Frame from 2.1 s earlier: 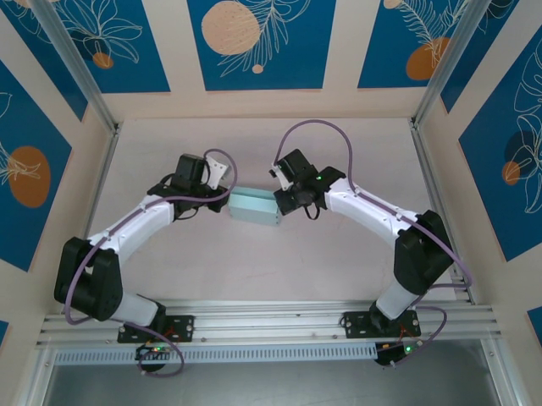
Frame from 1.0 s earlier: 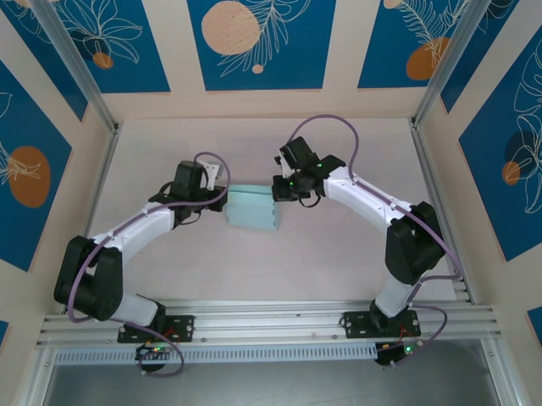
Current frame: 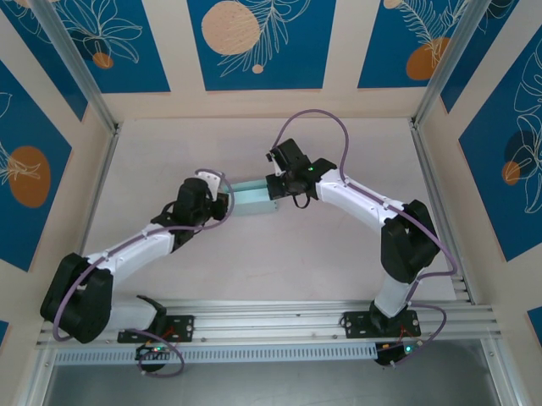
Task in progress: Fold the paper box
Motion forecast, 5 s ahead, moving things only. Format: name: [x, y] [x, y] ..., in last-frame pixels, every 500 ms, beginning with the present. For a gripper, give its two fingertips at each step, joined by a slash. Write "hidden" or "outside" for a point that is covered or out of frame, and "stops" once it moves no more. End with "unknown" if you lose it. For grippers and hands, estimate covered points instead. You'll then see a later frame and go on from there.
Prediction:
light blue paper box: [249, 198] [253, 195] [252, 200] [252, 200] [251, 202] [250, 204] stops
robot's left gripper: [227, 196]/[227, 196] [229, 196]/[229, 196] [230, 196]/[230, 196] [230, 197]/[230, 197] [230, 197]/[230, 197] [223, 201]/[227, 202] [210, 193]/[237, 197] [212, 188]/[237, 190] [217, 192]/[237, 193] [219, 195]/[238, 195] [221, 199]/[238, 198]
robot's right gripper: [273, 187]/[273, 187] [270, 177]/[271, 177] [276, 188]/[277, 188] [276, 188]/[277, 188] [276, 189]/[276, 189] [273, 191]/[274, 191] [270, 193]/[271, 193] [269, 194]/[269, 194] [269, 195]/[269, 195] [269, 201]/[276, 198] [266, 201]/[285, 197]

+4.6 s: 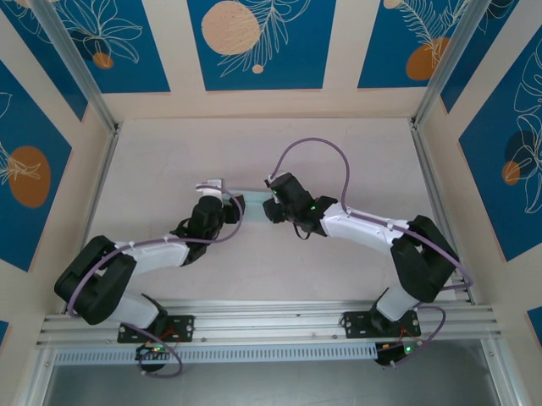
robot's left gripper: [221, 197]/[239, 197] [222, 199]/[238, 198] [221, 200]/[237, 199] [212, 203]/[234, 201] [203, 196]/[218, 190] [215, 206]/[221, 203] [218, 206]/[221, 204] [212, 238]/[216, 236] [198, 216]/[218, 209] [165, 197]/[196, 193] [139, 202]/[172, 198]
robot's right gripper: [269, 205]/[278, 201] [265, 200]/[284, 197] [268, 200]/[279, 201] [266, 196]/[272, 197] [266, 196]/[272, 197] [266, 196]/[271, 197] [266, 199]/[271, 199] [277, 239]/[283, 238] [279, 223]/[291, 222] [319, 190]/[350, 194] [342, 194]/[373, 197]

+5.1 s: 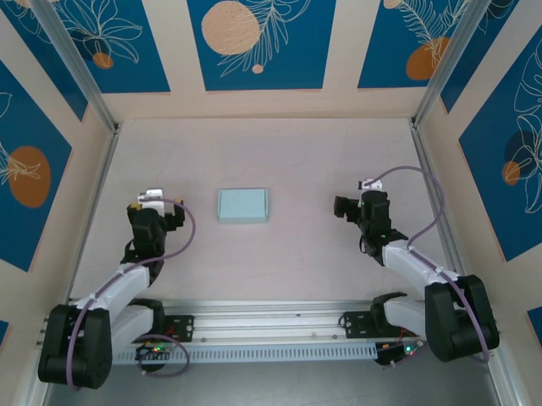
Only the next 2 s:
robot's left gripper: [141, 203]/[173, 201] [154, 199]/[185, 202] [163, 199]/[193, 203] [159, 194]/[189, 194] [159, 194]/[188, 194]
robot's right gripper: [343, 197]/[373, 199] [343, 193]/[372, 193] [342, 190]/[371, 189] [339, 192]/[366, 189] [340, 189]/[366, 187]

